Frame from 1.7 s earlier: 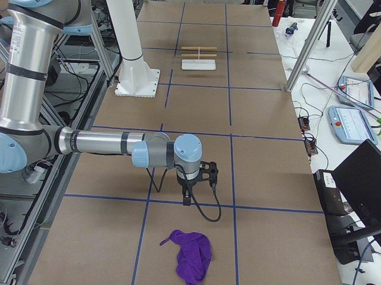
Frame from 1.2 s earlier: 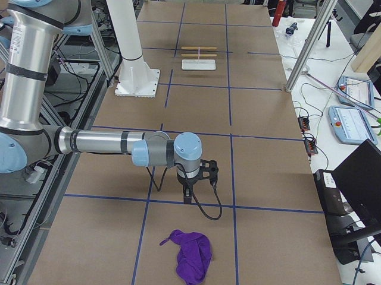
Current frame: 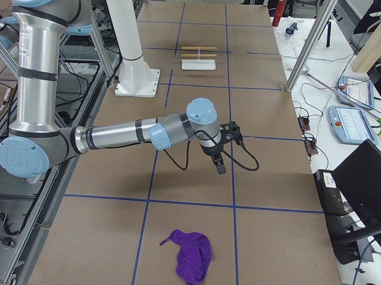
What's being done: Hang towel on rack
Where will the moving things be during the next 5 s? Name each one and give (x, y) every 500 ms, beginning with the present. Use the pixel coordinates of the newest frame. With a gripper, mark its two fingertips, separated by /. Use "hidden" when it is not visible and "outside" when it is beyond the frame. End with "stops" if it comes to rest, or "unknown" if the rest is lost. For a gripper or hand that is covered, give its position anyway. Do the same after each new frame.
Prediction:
purple towel: (193, 256) (193, 256) (193, 256) (193, 256) (193, 256) (193, 256) (195, 250) (203, 223) (212, 192) (219, 147) (226, 101)
robot's left gripper: outside outside outside outside outside outside outside outside (230, 1)/(224, 4) (223, 11)/(223, 12) (221, 25)/(226, 25)
robot's right gripper: (214, 154)/(221, 172) (203, 184)/(210, 203) (191, 219)/(197, 235) (179, 228)/(185, 242) (174, 230)/(180, 243) (177, 230)/(182, 241) (182, 233)/(182, 234) (194, 214)/(194, 215) (211, 178)/(212, 179) (217, 123)/(217, 123) (225, 77)/(225, 78)

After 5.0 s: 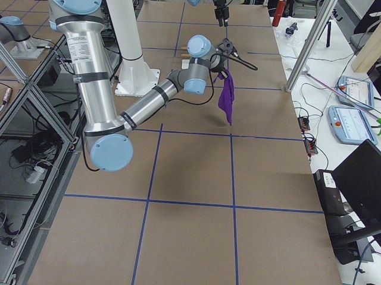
purple towel: (227, 97) (215, 71) (210, 59) (210, 57) (210, 56) (211, 56) (210, 58) (209, 61) (208, 63) (205, 61) (204, 56)
robot's left gripper: (221, 27)/(225, 27) (222, 36)/(228, 36) (219, 40)/(225, 40) (211, 46)/(217, 46) (208, 48)/(213, 49) (209, 50)/(210, 50) (209, 49)/(209, 49) (211, 47)/(211, 47) (211, 43)/(212, 43) (208, 40)/(208, 40) (207, 33)/(207, 33)
robot's right gripper: (225, 73)/(225, 74) (216, 44)/(216, 44) (207, 35)/(207, 35) (208, 33)/(208, 33) (209, 33)/(209, 33) (210, 32)/(211, 32) (210, 33)/(211, 33) (207, 37)/(210, 41) (204, 46)/(212, 57) (211, 76)/(217, 86) (213, 106)/(220, 117)

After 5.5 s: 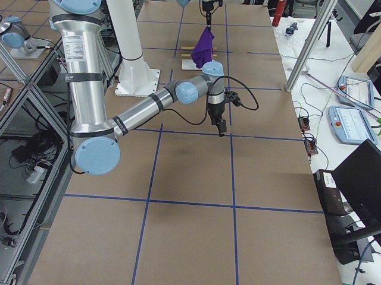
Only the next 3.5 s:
purple towel: (203, 49) (203, 52) (203, 55) stops
robot's left gripper: (209, 31)/(209, 31) (212, 25)/(209, 29) (218, 11)/(216, 17) outside/(216, 1) outside outside stops
robot's right gripper: (214, 125)/(221, 136) (213, 150)/(217, 164) (213, 170)/(213, 189) (205, 184)/(203, 205) (204, 184)/(201, 205) (208, 182)/(204, 203) stops

